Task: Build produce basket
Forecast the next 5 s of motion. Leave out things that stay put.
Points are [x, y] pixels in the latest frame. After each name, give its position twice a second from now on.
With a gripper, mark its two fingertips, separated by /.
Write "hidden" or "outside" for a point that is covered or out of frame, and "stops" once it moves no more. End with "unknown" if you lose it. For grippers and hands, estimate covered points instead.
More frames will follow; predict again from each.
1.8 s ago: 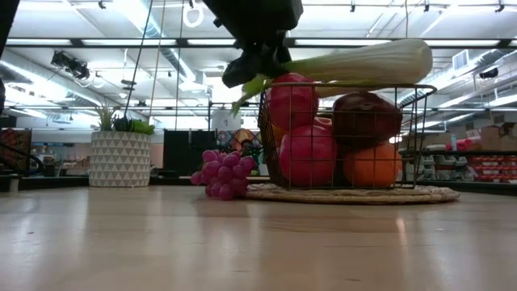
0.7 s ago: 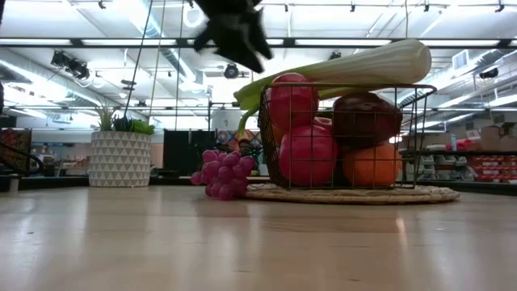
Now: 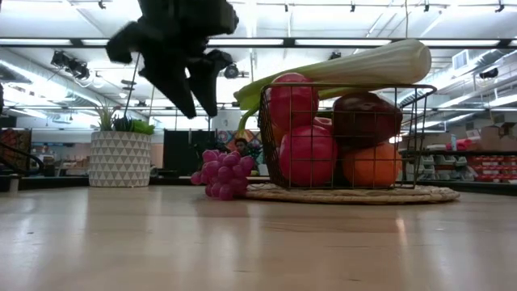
purple grape bunch: [224, 175] [224, 175] [224, 175] [225, 175] [228, 173] [231, 171] [230, 140] [226, 89] [223, 42] [228, 11] [234, 15]
robot's left gripper: [214, 117]/[195, 118] [235, 128]/[209, 136] [240, 158]/[206, 179] [239, 172]/[205, 196] [235, 165]/[213, 185] [231, 158]/[219, 171] [229, 152]/[220, 163] [224, 100]/[217, 113] [213, 27]/[210, 40] outside outside/[222, 11]

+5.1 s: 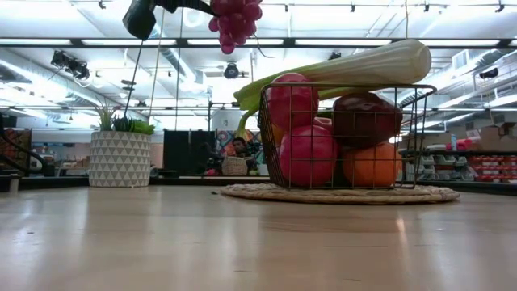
purple grape bunch: [236, 17] [248, 19] [255, 6] [262, 1] [267, 0] [267, 0] [271, 3] [276, 4] [289, 4] [326, 17] [344, 49]
robot's left gripper: outside/[223, 13] [239, 9]/[236, 23] outside outside outside outside outside outside outside [312, 18]/[320, 14] [331, 43]/[338, 45]

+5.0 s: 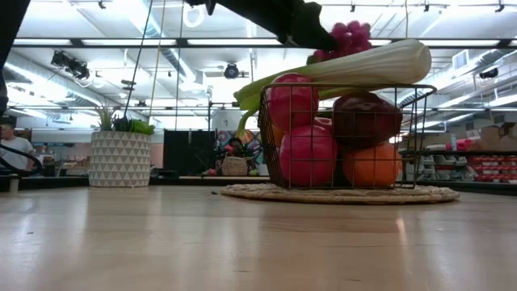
purple grape bunch: [344, 49] [368, 99] stops
robot's left gripper: [331, 43]/[338, 45] [325, 46]/[335, 51] [316, 5]/[326, 4] outside outside [197, 2]/outside [163, 15]/[165, 1] [148, 30]/[146, 16] [146, 46]/[140, 32] [148, 55]/[143, 44] [147, 59]/[142, 47]
robot's right gripper: outside outside outside/[400, 7] [399, 19]/[400, 33] [417, 15]/[414, 38] [409, 24]/[404, 44] outside/[411, 2] outside/[412, 21] [432, 1]/[408, 34] [417, 29]/[398, 61] [406, 46]/[396, 73]

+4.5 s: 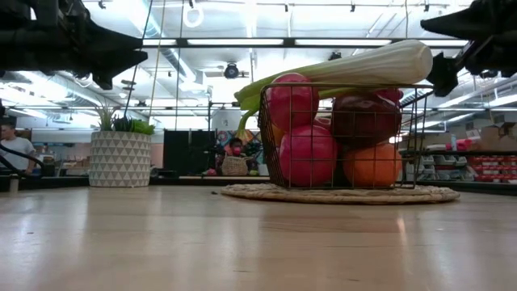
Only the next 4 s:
robot's right gripper: [417, 29]/[398, 61] [406, 46]/[396, 73] stops

